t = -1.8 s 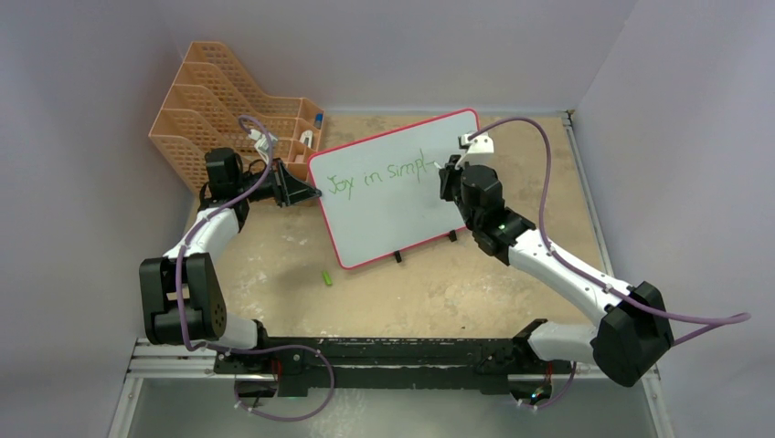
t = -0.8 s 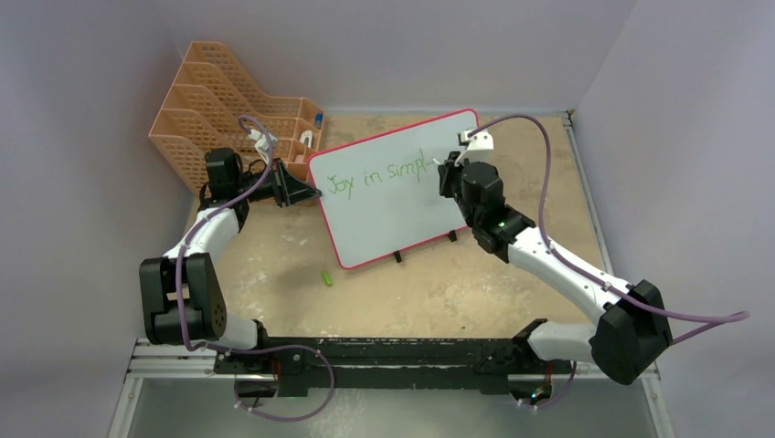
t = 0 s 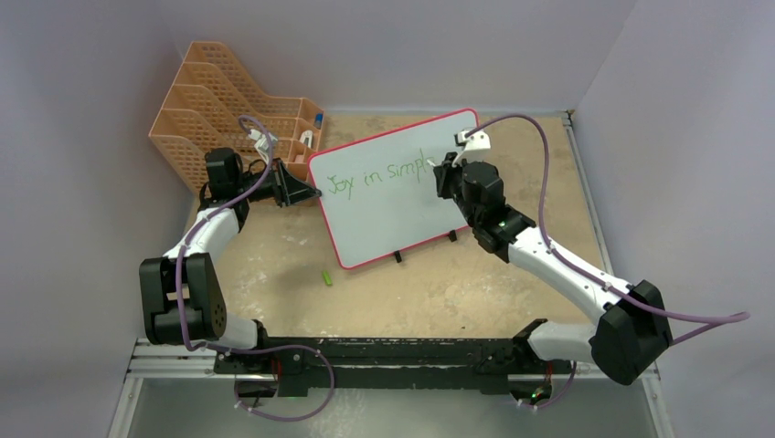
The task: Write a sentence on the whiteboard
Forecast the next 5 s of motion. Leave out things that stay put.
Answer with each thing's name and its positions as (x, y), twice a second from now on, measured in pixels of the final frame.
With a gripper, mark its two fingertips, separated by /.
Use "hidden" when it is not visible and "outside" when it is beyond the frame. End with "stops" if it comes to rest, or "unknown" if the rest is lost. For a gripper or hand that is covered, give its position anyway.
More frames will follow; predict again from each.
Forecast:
white marker pen: (437, 169) (436, 173) (441, 175) (445, 176) (450, 175) (447, 178) (428, 189) (405, 203) (398, 207) stops
robot's right gripper: (437, 167)/(439, 166) (436, 170)/(438, 170) (441, 173)/(443, 172) (444, 173)/(446, 173) (450, 171)/(452, 171) (451, 174)/(453, 174) (419, 192)/(421, 192) (403, 201)/(405, 200) (397, 204)/(399, 203) stops

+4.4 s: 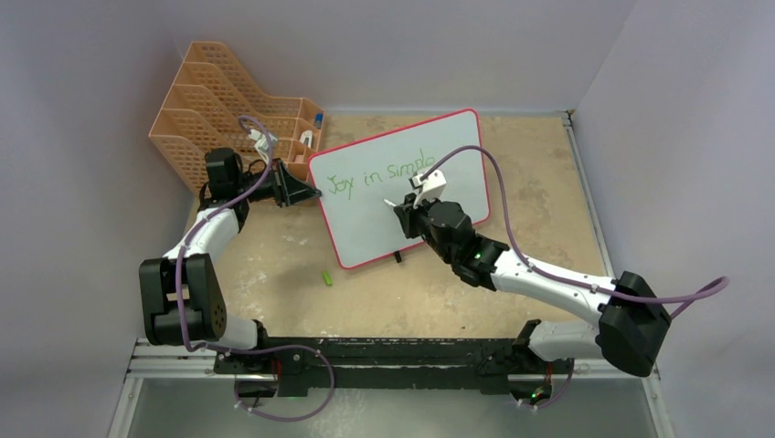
white marker pen: (397, 209) (396, 211) (398, 211) (397, 211) (398, 214) (398, 215) (398, 216) (399, 219) (401, 224) stops
robot's right gripper: (396, 206)/(398, 205) (396, 208)/(398, 207) (397, 208)/(399, 207) (397, 208)/(399, 207) (397, 211)/(399, 210) (397, 212)/(399, 211) (398, 212)/(400, 211) (398, 215)/(400, 214) (399, 220)/(400, 220) (396, 225)/(398, 224) (392, 221)/(394, 220)

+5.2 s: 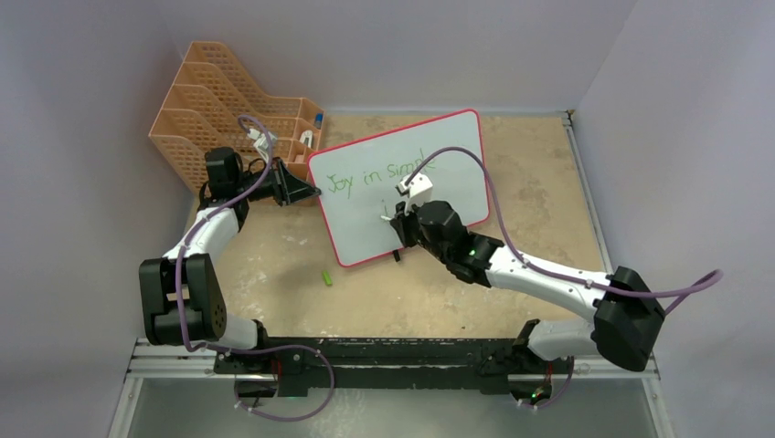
white marker pen: (395, 223) (404, 219) (404, 214) (404, 214) (404, 214) (404, 214) (403, 216) (405, 218) (408, 215) stops
robot's right gripper: (393, 219)/(394, 218) (402, 216)/(404, 215) (404, 212)/(406, 211) (403, 211)/(405, 210) (403, 210)/(405, 210) (402, 211)/(404, 210) (402, 212)/(404, 212) (404, 215)/(406, 214) (408, 213)/(410, 212) (408, 211)/(410, 210) (406, 205)/(407, 204)

